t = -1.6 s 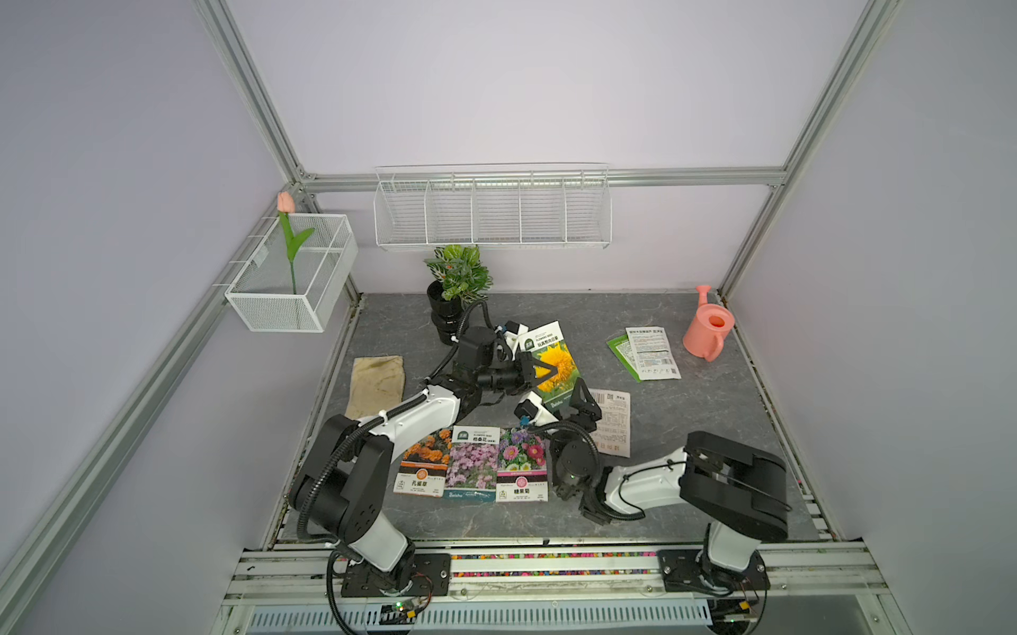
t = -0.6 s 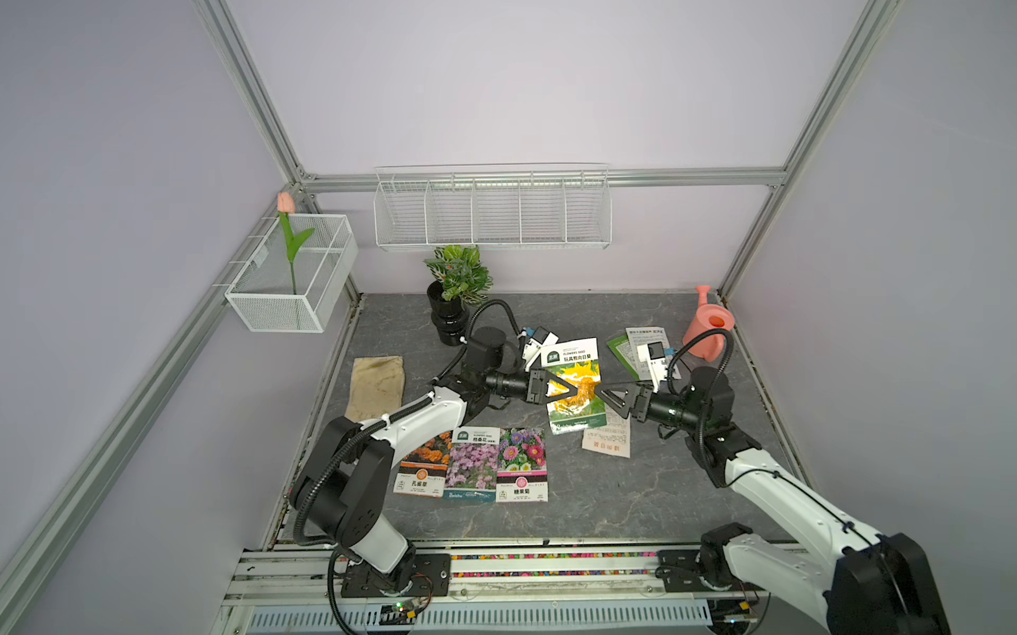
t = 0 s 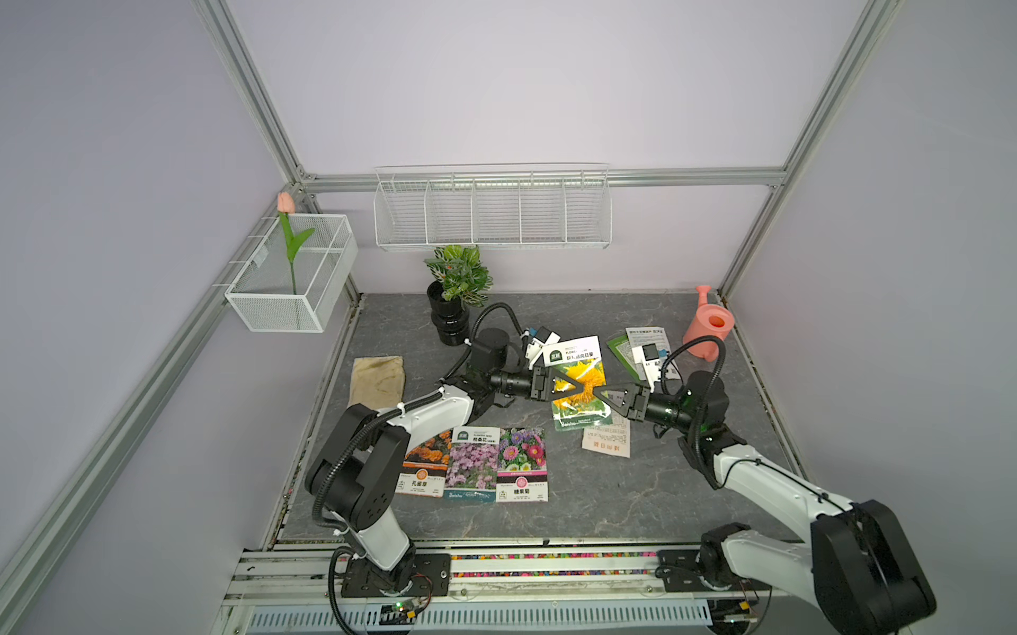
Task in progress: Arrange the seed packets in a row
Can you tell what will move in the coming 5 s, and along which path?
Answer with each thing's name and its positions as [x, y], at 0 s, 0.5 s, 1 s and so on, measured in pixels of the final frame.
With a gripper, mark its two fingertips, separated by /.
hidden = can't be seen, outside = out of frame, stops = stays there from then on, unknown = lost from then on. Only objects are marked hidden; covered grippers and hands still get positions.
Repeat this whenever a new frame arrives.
yellow flower seed packet: [577, 383] [580, 394] [583, 406] [594, 388] [593, 415] [588, 466] [584, 477] [582, 458] [580, 436] [578, 422] [578, 446]
orange seed packet with striped awning: [607, 422] [607, 422] [607, 422] [607, 422] [607, 422] [607, 422] [608, 420] [610, 412] [613, 400] [615, 391] [616, 392]
robot's left gripper: [575, 390]/[582, 389] [523, 374]/[539, 363] [524, 371]/[538, 361] [523, 369]/[537, 360] [525, 369]/[539, 361] stops
robot's right gripper: [593, 390]/[594, 390] [604, 430]/[605, 430] [597, 424]/[597, 424] [605, 391]/[606, 391] [607, 439]/[608, 440] [600, 488]/[601, 489] [597, 486]/[598, 487] [613, 449]/[614, 450] [600, 415]/[601, 416] [588, 432]/[589, 432] [592, 458]/[594, 458]

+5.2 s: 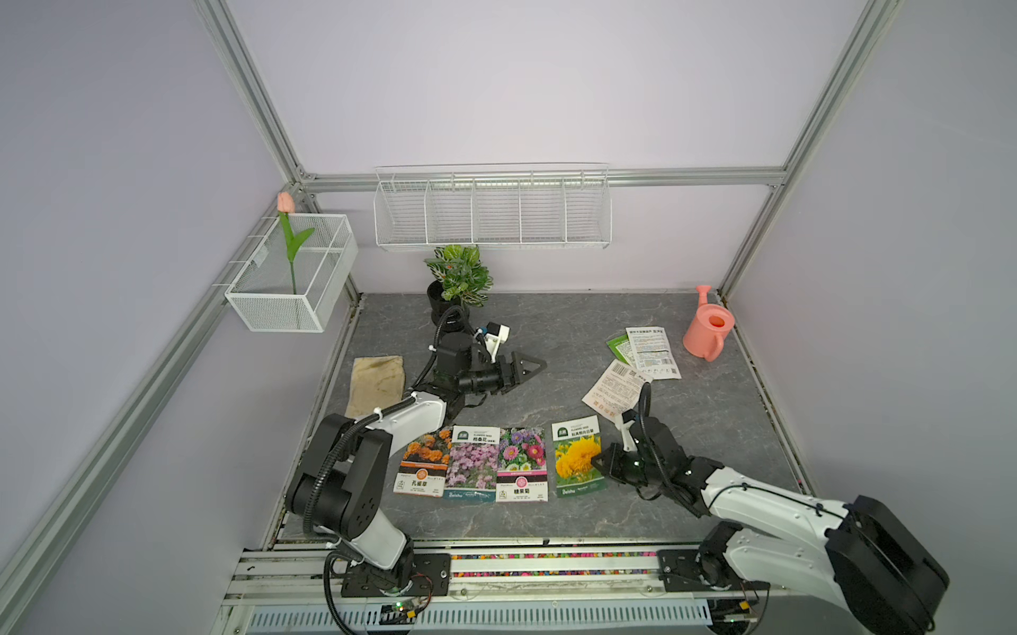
orange seed packet with striped awning: [617, 392] [617, 392] [617, 392] [617, 392] [612, 391] [601, 388] [589, 385] [568, 384] [557, 387] [559, 387] [556, 368]
robot's left gripper: [531, 375]/[545, 365] [532, 375]/[546, 366] [532, 375]/[546, 366] [537, 380]/[554, 372] [564, 382]/[589, 379] [579, 391]/[601, 386] [581, 397]/[600, 391] [543, 372]/[563, 362] [530, 370]/[550, 355] [518, 389]/[539, 377] [535, 362]/[537, 361]
robot's right gripper: [591, 461]/[593, 462] [587, 465]/[589, 466] [583, 464]/[595, 470] [588, 449]/[616, 459] [630, 403]/[653, 421] [613, 379]/[628, 392] [610, 394]/[611, 395] [595, 384]/[597, 383] [564, 407]/[566, 405] [563, 402]/[565, 401] [559, 403]/[576, 392]

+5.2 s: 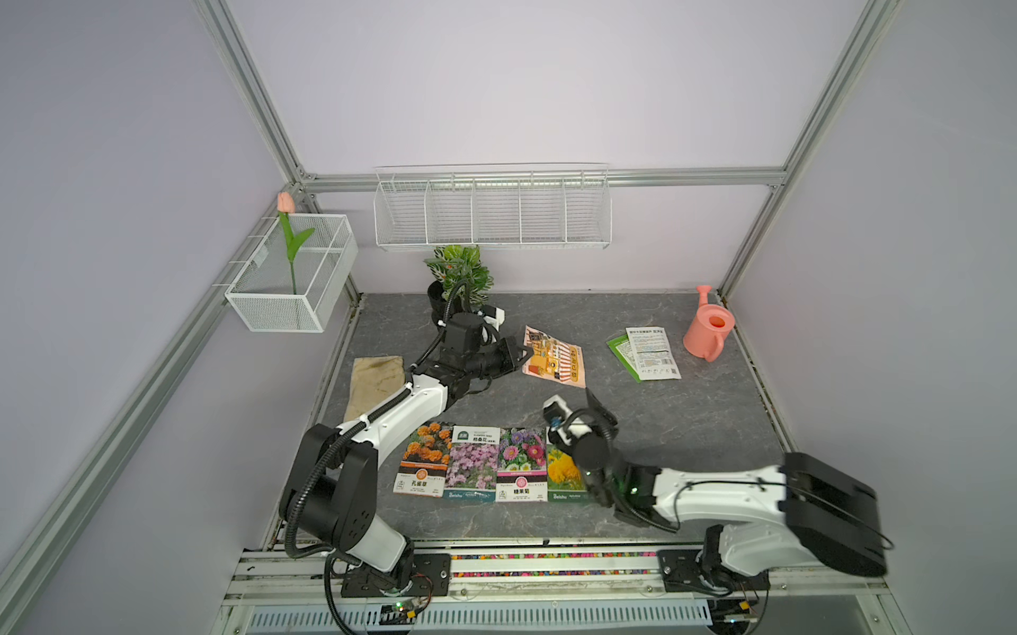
orange seed packet with striped awning: [553, 357] [569, 343] [599, 338] [608, 334] [606, 332] [603, 331] [607, 333] [608, 338] [606, 355] [605, 381] [604, 408]
robot's left gripper: [530, 353]/[532, 352] [539, 345]/[541, 344] [575, 347]/[577, 347] [588, 343]/[590, 343] [588, 344]/[590, 344] [583, 342]/[585, 342] [584, 341]/[586, 341] [580, 346]/[591, 345] [536, 364]/[563, 361] [566, 394]/[576, 393] [582, 404]/[593, 405]
robot's right gripper: [559, 407]/[588, 389] [616, 403]/[639, 405] [618, 367]/[622, 376] [622, 344]/[622, 352] [619, 345]/[617, 354] [613, 350]/[611, 361] [608, 351]/[606, 362] [603, 346]/[603, 347] [604, 397]/[604, 398] [611, 418]/[611, 418] [610, 423]/[610, 424]

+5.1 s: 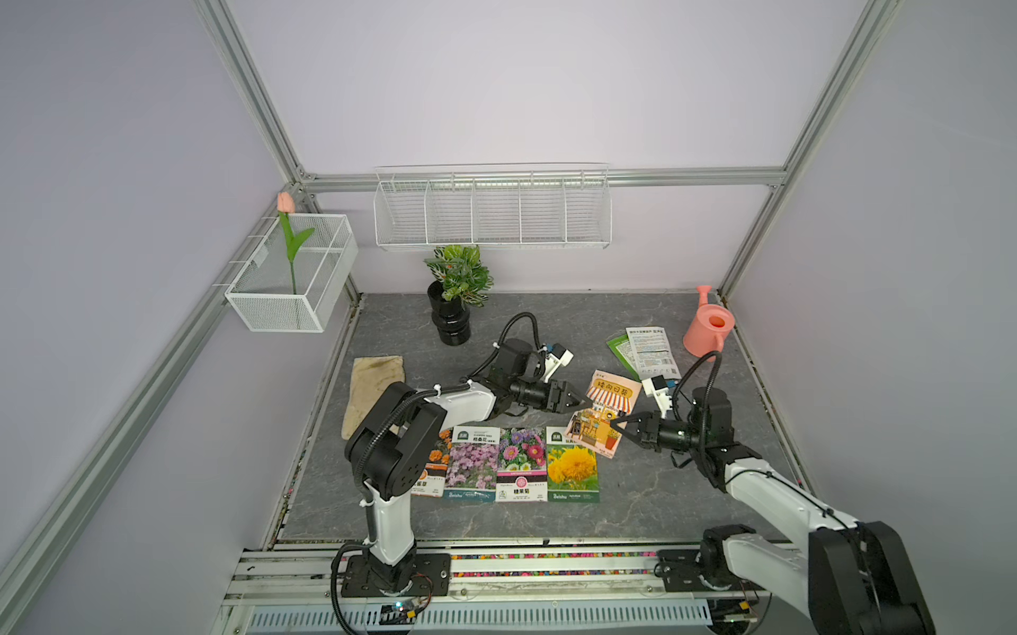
orange seed packet with striped awning: [604, 413] [605, 412] [613, 420] [631, 451] [629, 454] stops
robot's left gripper: [579, 404]/[591, 405] [593, 403]/[594, 402] [601, 408]/[602, 408] [615, 444]/[617, 442] [613, 447]/[616, 446] [605, 454]/[621, 446] [596, 450]/[632, 434] [577, 428]/[617, 418] [567, 413]/[607, 401] [563, 407]/[602, 396] [562, 397]/[600, 384]
robot's right gripper: [610, 423]/[611, 424] [610, 425]/[610, 425] [625, 411]/[640, 421] [636, 417]/[656, 430] [633, 430]/[653, 445] [631, 432]/[651, 447] [631, 432]/[651, 448] [632, 435]/[654, 450] [626, 448]/[649, 464] [629, 455]/[651, 472] [627, 456]/[650, 473]

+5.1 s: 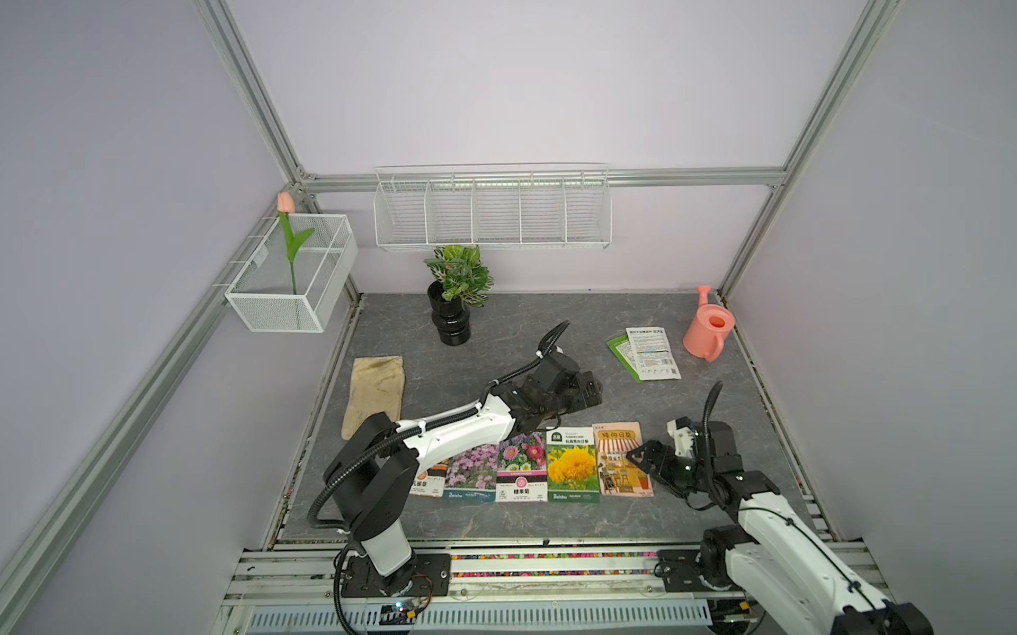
dark green leafy seed packet with white back: [651, 352] [651, 352] [651, 352] [644, 352] [628, 353] [618, 357] [612, 355] [587, 347] [580, 347] [574, 350] [574, 352]
lime green bordered seed packet: [634, 356] [634, 356] [634, 356] [634, 356] hidden [616, 364] [607, 370] stops
robot's left gripper: [563, 398]/[601, 385] [582, 373]/[617, 361] [611, 340]/[639, 335] [618, 350]/[641, 341] [620, 358]/[637, 346] [614, 361]/[618, 358] [608, 366]/[610, 366] [582, 355]/[584, 356] [569, 358]/[572, 359] [569, 364]/[571, 365] [571, 373]/[574, 374]
robot's right gripper: [627, 456]/[650, 473] [641, 432]/[665, 451] [665, 363]/[686, 385] [658, 343]/[679, 366] [626, 345]/[642, 360] [620, 352]/[634, 368] [617, 353]/[631, 371] [628, 339]/[647, 355] [590, 349]/[612, 362] [589, 341]/[609, 354] [594, 328]/[609, 342]

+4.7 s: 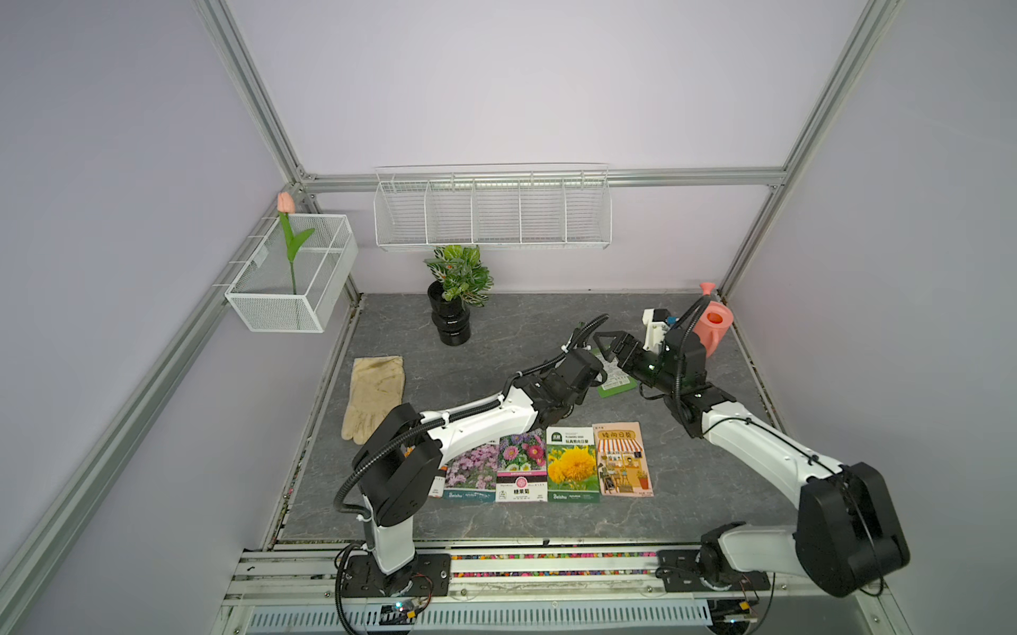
dark green leafy seed packet with white back: [574, 352] [574, 352] [575, 352] [593, 356] [610, 360] [608, 378] [604, 388] [608, 388] [633, 397] [663, 416] [679, 438]
robot's left gripper: [566, 367]/[569, 368] [573, 373]/[575, 374] [569, 375]/[572, 376] [571, 371]/[573, 372] [532, 364]/[572, 374] [557, 367]/[580, 374] [579, 375]/[590, 384] [598, 372]/[598, 372] [609, 379]/[610, 379] [660, 421]/[662, 420] [658, 430]/[661, 429]
robot's right gripper: [595, 335]/[614, 348] [586, 325]/[600, 339] [580, 325]/[589, 334] [570, 347]/[574, 350] [603, 350]/[604, 351] [618, 378]/[618, 378] [613, 381]/[614, 381] [612, 381]/[613, 381] [649, 374]/[669, 385] [680, 400]/[705, 421] [680, 412]/[703, 435]

